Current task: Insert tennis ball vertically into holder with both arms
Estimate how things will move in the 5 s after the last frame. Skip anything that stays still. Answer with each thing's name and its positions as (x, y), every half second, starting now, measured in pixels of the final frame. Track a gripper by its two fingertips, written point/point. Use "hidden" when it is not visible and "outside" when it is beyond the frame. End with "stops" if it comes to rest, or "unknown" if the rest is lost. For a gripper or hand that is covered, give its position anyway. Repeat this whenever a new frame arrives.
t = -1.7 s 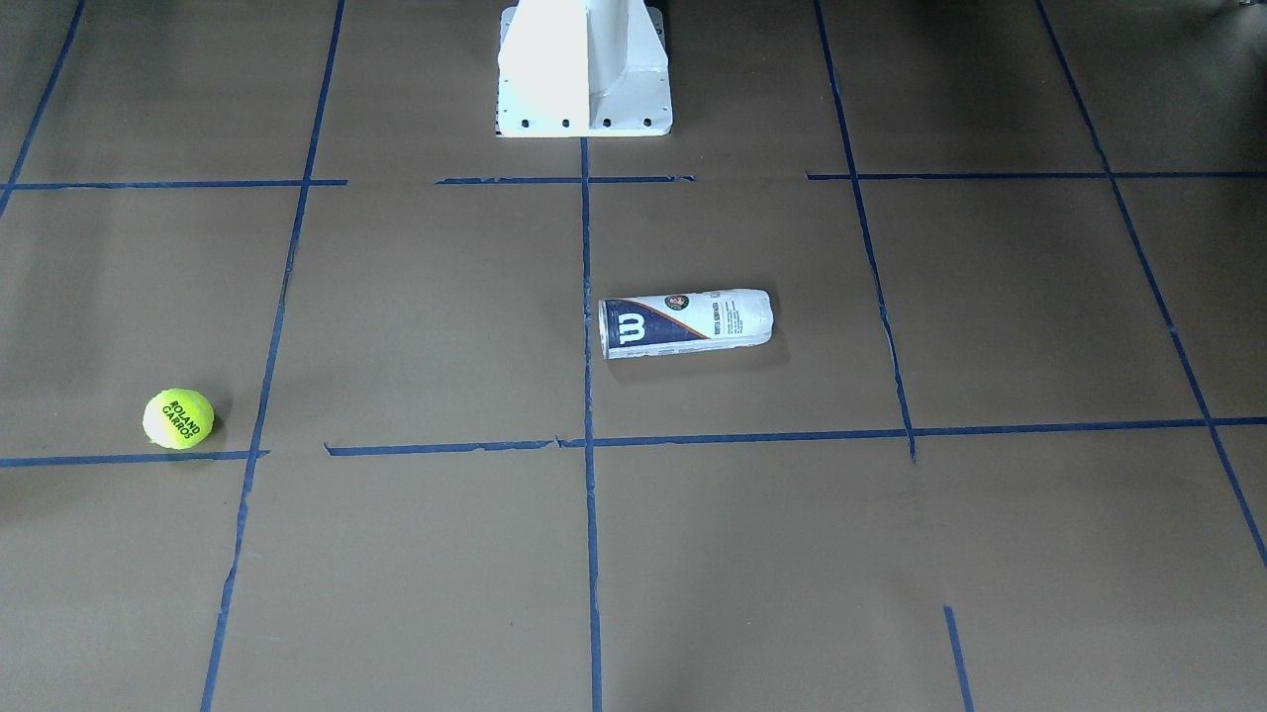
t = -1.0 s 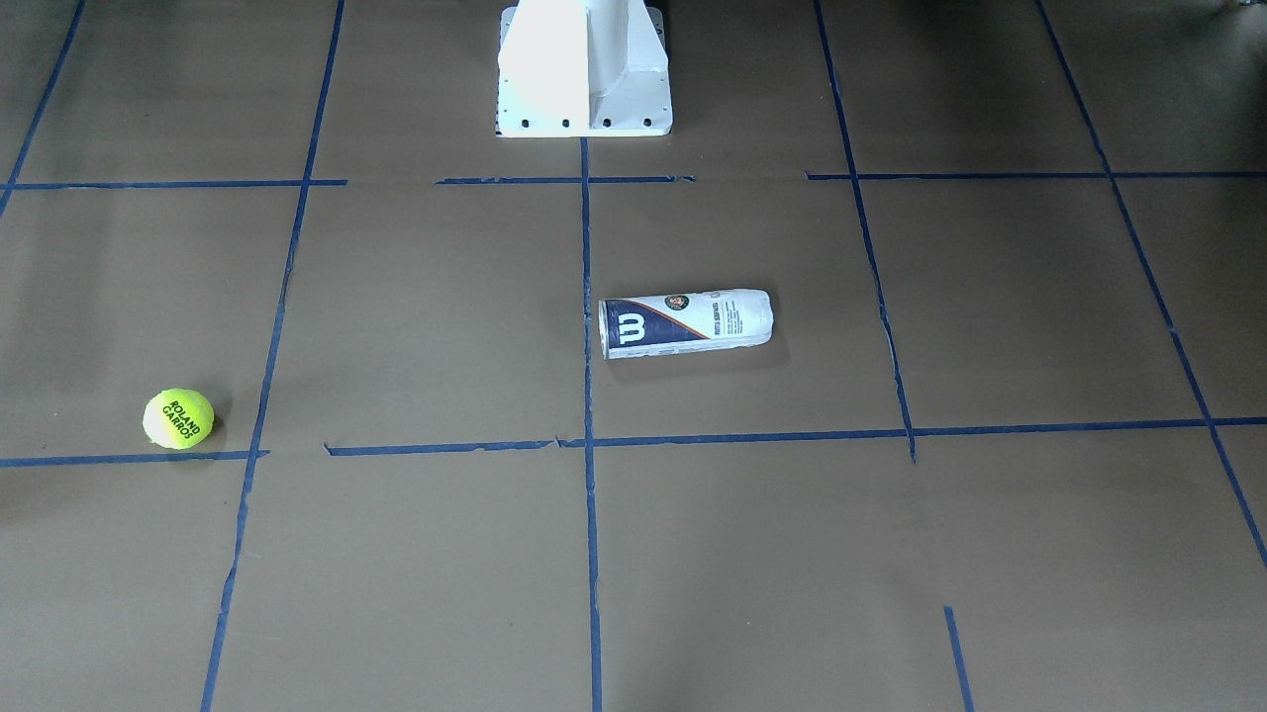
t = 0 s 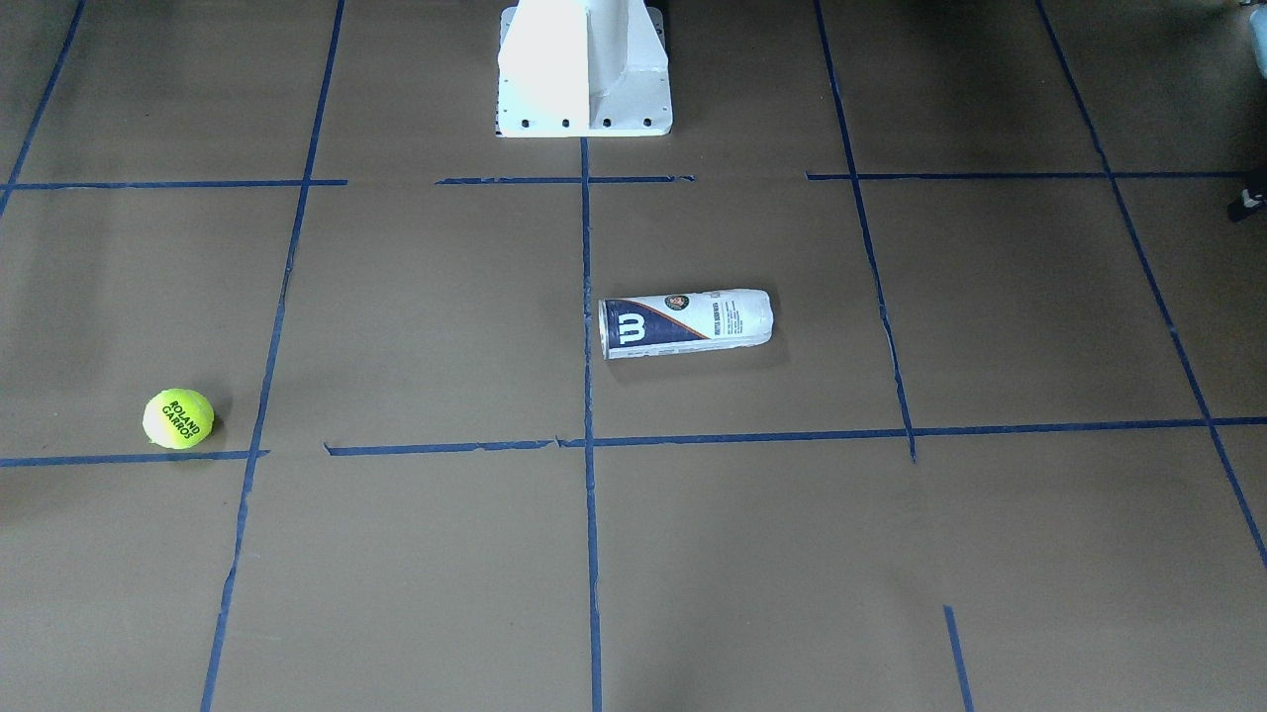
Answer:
robot's left gripper: outside/(1205, 225) (1113, 290)/(1044, 244) (868, 285)/(818, 222) (717, 288)/(686, 228) (674, 320)/(658, 263) (656, 325)/(649, 271) (648, 335)/(638, 282) (641, 341)/(630, 289) (640, 349)/(630, 298) (635, 363)/(626, 312) (633, 363)/(627, 325)

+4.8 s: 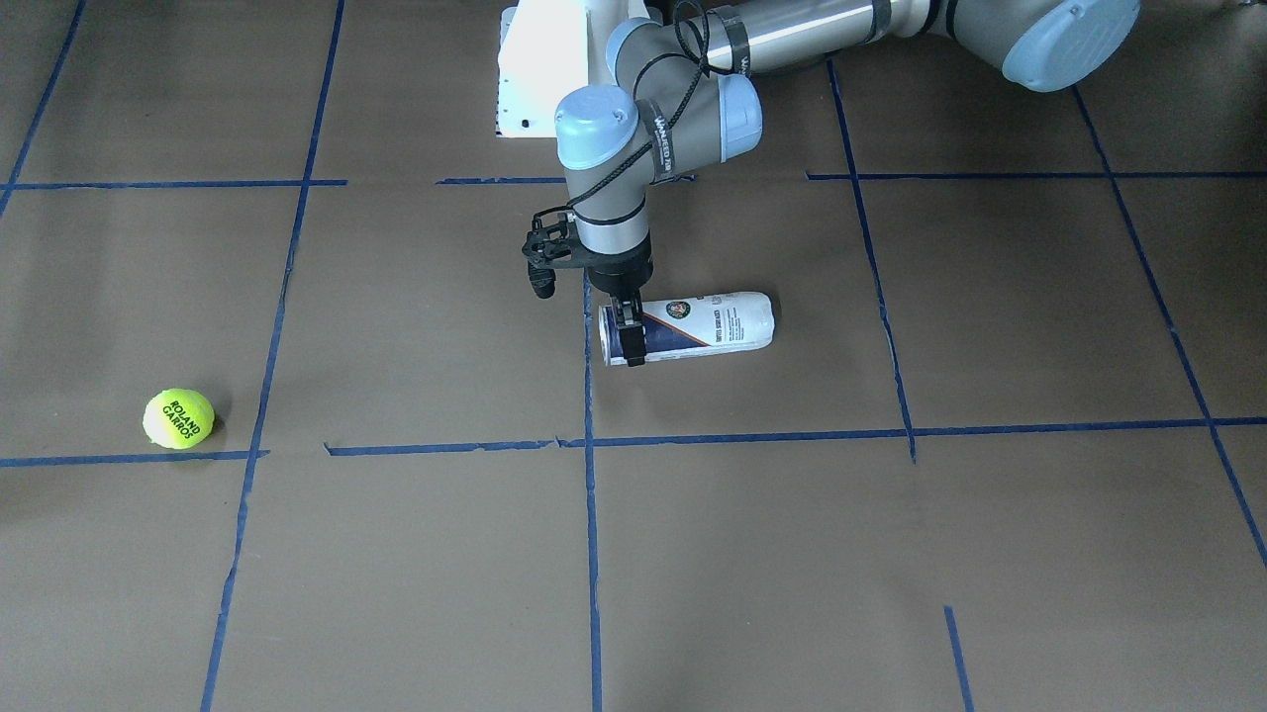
white tennis ball can: (687, 328) (668, 323) (629, 312) (590, 301) (564, 292) (578, 288) (585, 285) stops
robot's left gripper: (636, 366)/(629, 321) (618, 353)/(612, 317) (548, 340)/(527, 302) (521, 324)/(480, 282) (578, 311)/(530, 268) (599, 307)/(549, 265) (596, 298)/(544, 253) (599, 289)/(549, 243) (608, 292)/(557, 247) stops
robot's right gripper: outside outside outside outside outside (16, 324)/outside (59, 364)/outside (110, 394)/(22, 426) (143, 401)/(55, 432) (166, 408)/(82, 438) (195, 403)/(115, 432)

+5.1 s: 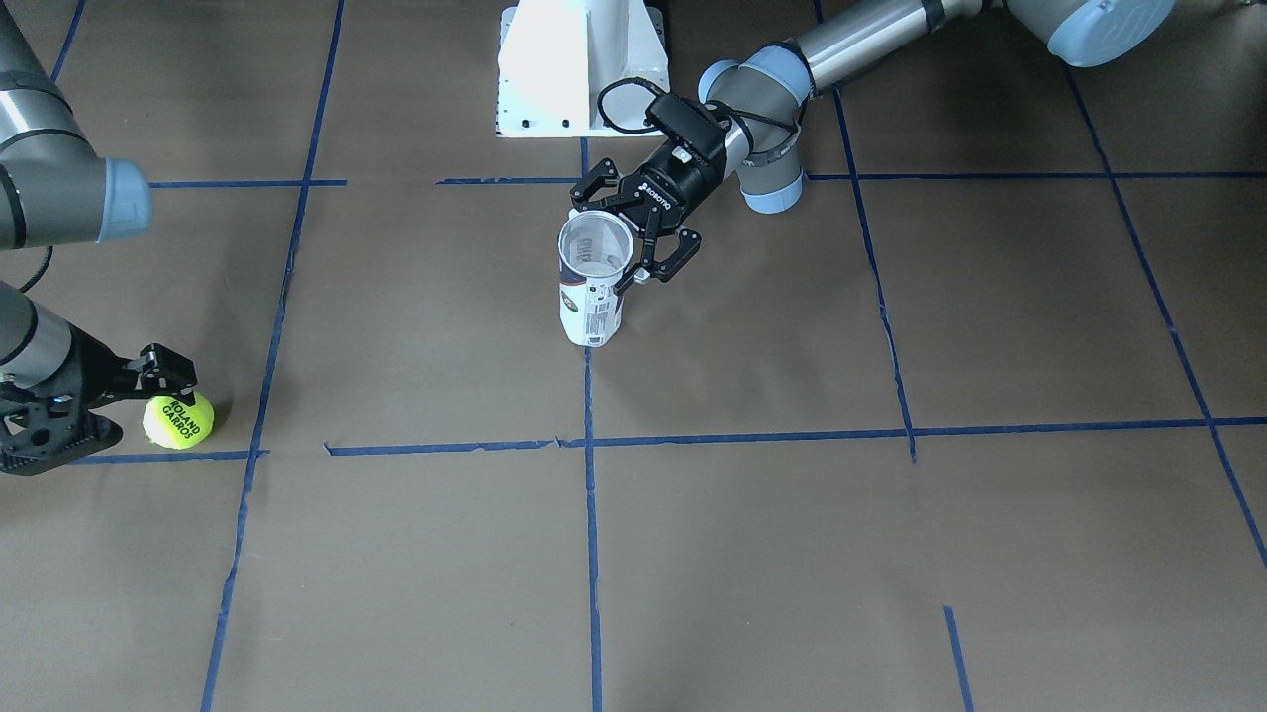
yellow tennis ball: (178, 417) (193, 413) (207, 409) (251, 386) (362, 321) (448, 275) (534, 229) (577, 237) (581, 292) (584, 320) (584, 320)
robot's right gripper: (201, 402)/(122, 432) (213, 407)/(137, 436) (218, 416)/(163, 437) (276, 384)/(216, 405) (412, 311)/(353, 329) (552, 229)/(496, 249) (607, 203)/(553, 224) (618, 195)/(546, 222) (573, 223)/(494, 249) (329, 346)/(241, 367) (65, 473)/outside

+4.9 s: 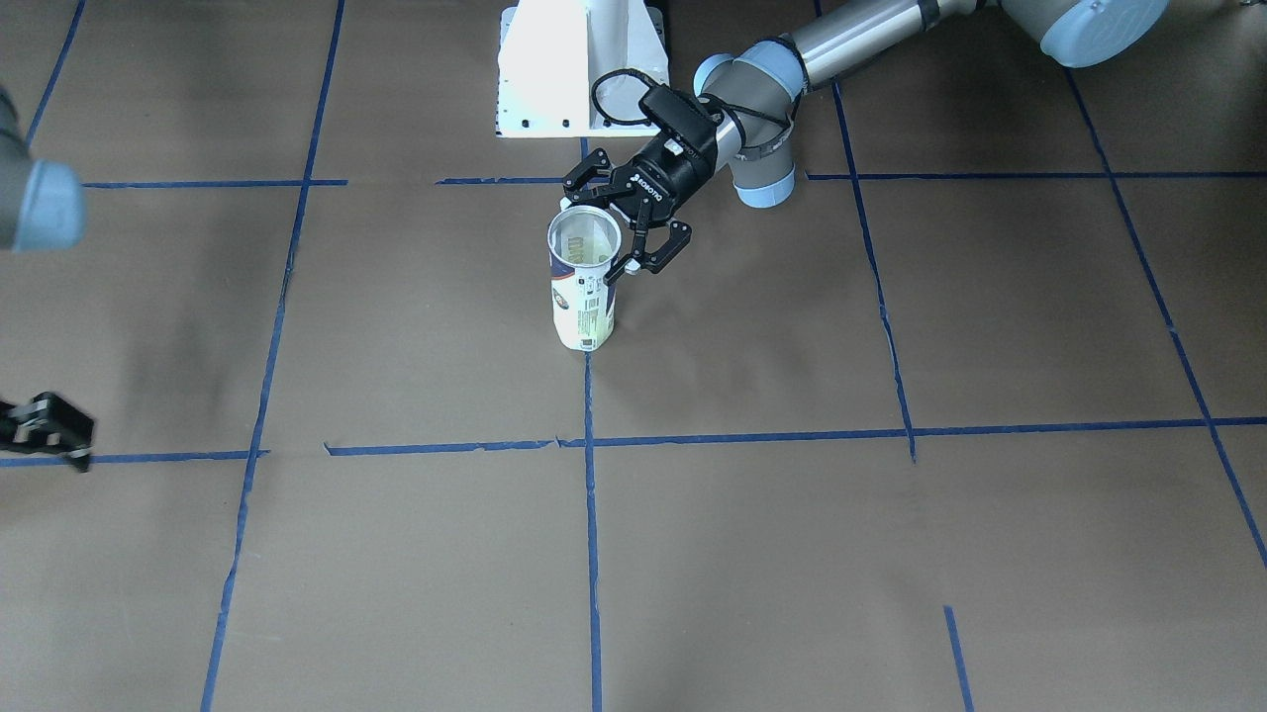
yellow tennis ball: hidden hidden hidden hidden hidden hidden hidden hidden (394, 245) (500, 223) (572, 219)
robot's right gripper: (94, 465)/outside outside outside outside outside outside outside (217, 334)/(148, 348) (508, 221)/(452, 236) (608, 209)/(553, 225) (619, 218)/(562, 234)

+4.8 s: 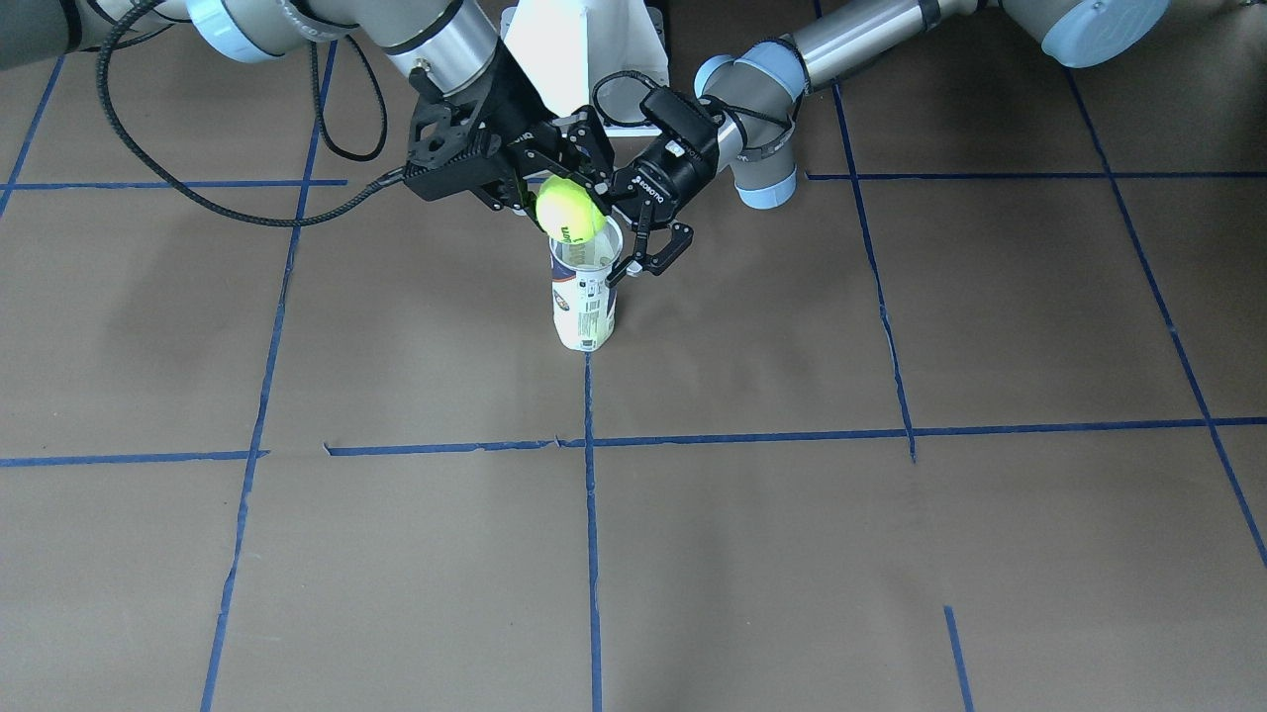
yellow tennis ball: (570, 208) (574, 232) (578, 257) (582, 281) stops
robot's left gripper: (603, 285)/(552, 239) (604, 285)/(552, 239) (606, 284)/(551, 235) (600, 263)/(541, 207) (602, 231)/(537, 167) (664, 277)/(590, 216) (822, 376)/(742, 330) (1042, 444)/(957, 412) (1259, 440)/(1163, 419) outside outside
robot's right gripper: (619, 216)/(563, 232) (624, 212)/(546, 233) (614, 209)/(536, 231) (519, 251)/(439, 269) (388, 309)/(306, 325) (278, 343)/(190, 360) (102, 374)/(1, 392) outside outside outside outside

